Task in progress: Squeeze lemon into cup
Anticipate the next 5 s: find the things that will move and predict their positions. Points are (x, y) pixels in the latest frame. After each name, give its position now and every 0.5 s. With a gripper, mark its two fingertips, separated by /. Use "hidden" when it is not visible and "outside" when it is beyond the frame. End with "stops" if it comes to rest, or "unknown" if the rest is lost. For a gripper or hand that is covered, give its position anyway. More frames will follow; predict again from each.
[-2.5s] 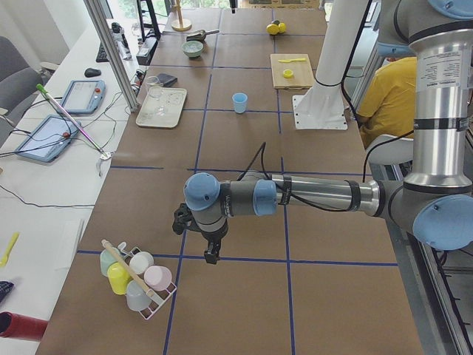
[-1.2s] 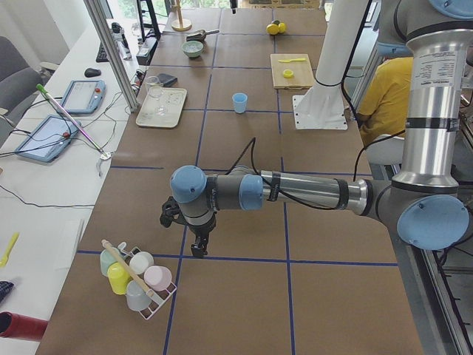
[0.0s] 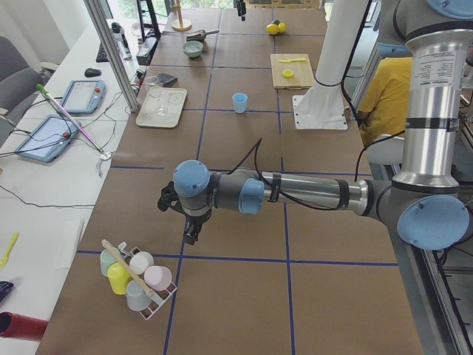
robot's left gripper: (195, 239)/(207, 214) (192, 234)/(205, 211) (192, 234)/(206, 211) (193, 230)/(206, 207) (193, 226)/(206, 203) (193, 224)/(206, 202) (192, 220)/(206, 198) stops
robot's right gripper: (242, 22)/(239, 17) (249, 39)/(245, 34) (269, 61)/(268, 55) (286, 72)/(285, 65) (289, 76)/(287, 68) (289, 77)/(287, 69) (288, 79)/(287, 72) (287, 79)/(286, 73) (284, 77)/(283, 72) (282, 74)/(282, 70) (282, 70)/(282, 65)

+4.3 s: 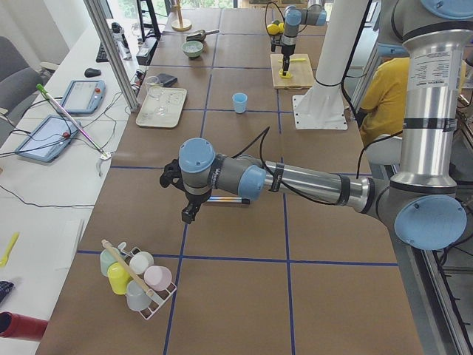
yellow lemon slice: (284, 72) (283, 68) (278, 65) (265, 69) (249, 77) (241, 84) hidden hidden hidden hidden hidden
robot's left gripper: (192, 219)/(206, 197) (193, 219)/(206, 197) (196, 220)/(209, 198) (198, 222)/(211, 200) (200, 224)/(213, 201) (200, 224)/(213, 202) (200, 224)/(213, 202) (201, 224)/(213, 202) (206, 215)/(217, 193) (210, 198)/(215, 179) (207, 204)/(211, 188)
robot's right gripper: (283, 76)/(282, 71) (283, 72)/(282, 67) (278, 68)/(278, 64) (266, 72)/(266, 69) (245, 81)/(247, 77) (238, 89)/(241, 85) (237, 92)/(240, 87) (236, 94)/(240, 88) (234, 89)/(239, 83) (228, 65)/(232, 59) (229, 57)/(232, 51)

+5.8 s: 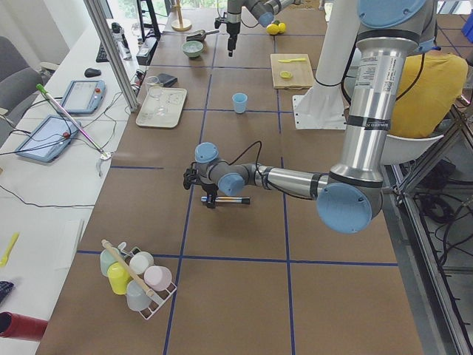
steel muddler with black tip: (225, 200) (225, 190) (225, 175) (226, 153) (231, 103) (235, 70) (235, 72) (234, 78) (234, 84) (234, 89) (234, 89)
robot's left gripper: (212, 208)/(215, 195) (213, 202)/(214, 195) (211, 192)/(212, 187) (215, 150)/(217, 146) (229, 92)/(233, 88) (226, 61)/(230, 58) (227, 67)/(230, 63) (228, 73)/(231, 69) (227, 76)/(230, 73) (227, 83)/(229, 79) (227, 84)/(230, 81)
robot's right gripper: (230, 57)/(232, 51) (230, 58)/(232, 51) (230, 58)/(232, 51) (229, 56)/(231, 49) (226, 49)/(230, 43) (226, 45)/(229, 39) stops

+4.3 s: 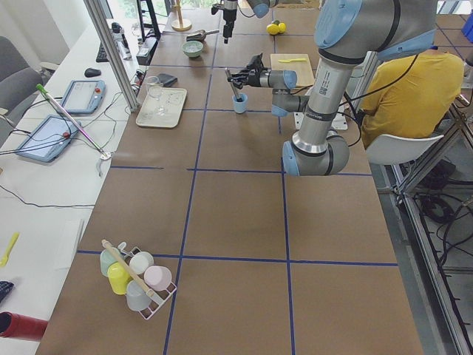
steel muddler with black tip: (234, 87) (234, 91) (234, 86) (235, 80) (226, 84) (216, 89) (205, 115) (194, 146) (204, 175) (210, 187) (214, 193)
robot's left gripper: (227, 80)/(230, 76) (227, 83)/(230, 80) (228, 84)/(230, 81) (229, 73)/(232, 70) (228, 55)/(232, 53) (212, 75)/(216, 73) (192, 106)/(195, 103) (181, 139)/(185, 136) (191, 175)/(194, 171) (197, 193)/(198, 188) (203, 200)/(204, 195)

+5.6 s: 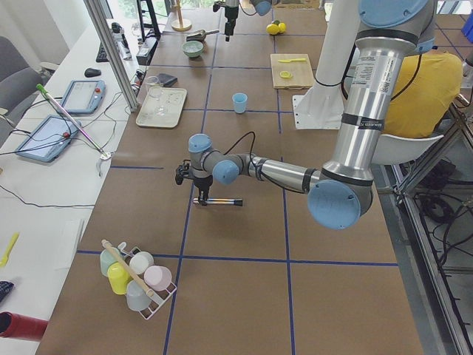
robot's left gripper: (204, 205)/(206, 200) (205, 205)/(206, 200) (205, 205)/(206, 199) (200, 200)/(203, 188) (186, 208)/(194, 189) (181, 235)/(190, 212) (191, 249)/(198, 224) (198, 249)/(205, 224) (197, 246)/(205, 222) (194, 243)/(202, 219) (193, 242)/(202, 218)
robot's right gripper: (226, 42)/(230, 37) (226, 42)/(230, 37) (226, 43)/(230, 37) (225, 39)/(229, 33) (221, 23)/(225, 18) (223, 13)/(225, 8) stops

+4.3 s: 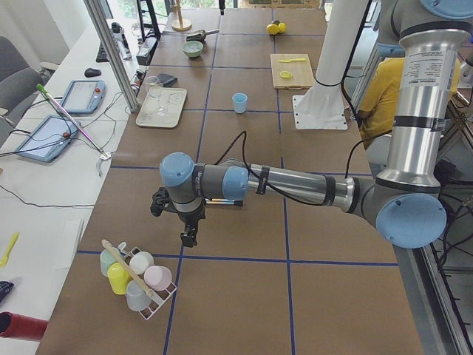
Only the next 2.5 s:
robot's left gripper: (194, 244)/(202, 220) (193, 242)/(202, 218) (193, 242)/(202, 218) (199, 250)/(208, 225) (206, 254)/(212, 227) (208, 255)/(212, 228)

